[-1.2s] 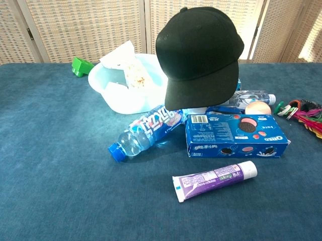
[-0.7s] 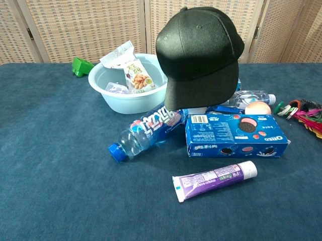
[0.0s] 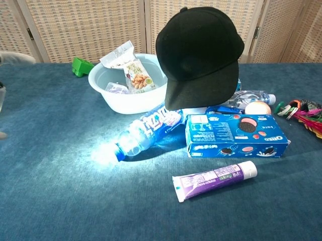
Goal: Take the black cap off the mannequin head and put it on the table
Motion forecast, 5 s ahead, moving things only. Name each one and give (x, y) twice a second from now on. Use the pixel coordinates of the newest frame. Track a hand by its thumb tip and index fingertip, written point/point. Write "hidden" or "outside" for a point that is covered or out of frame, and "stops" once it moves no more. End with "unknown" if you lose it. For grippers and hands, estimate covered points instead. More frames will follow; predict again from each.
black baseball cap: (199, 58) (199, 58) (199, 58) (199, 58) (199, 58) (200, 58) (200, 54) (201, 45) (202, 34) (200, 21) (182, 7)
five-fingered robot hand: (6, 136)/(34, 61) (94, 130)/(114, 84) (145, 131)/(160, 94) (165, 126)/(173, 95) (179, 119)/(180, 94) (186, 117)/(182, 93) (187, 107)/(183, 87) (174, 87)/(175, 73) (168, 56)/(169, 45) (170, 27)/(169, 16) outside

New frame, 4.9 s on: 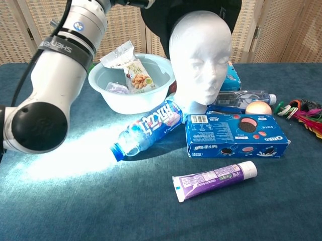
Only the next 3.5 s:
black baseball cap: (190, 10) (138, 2) (79, 9) (45, 32) (31, 59) (42, 83) (57, 95) (50, 110)
five-fingered robot hand: outside outside outside outside outside outside (20, 106)/(26, 88) (9, 126)/(25, 69)

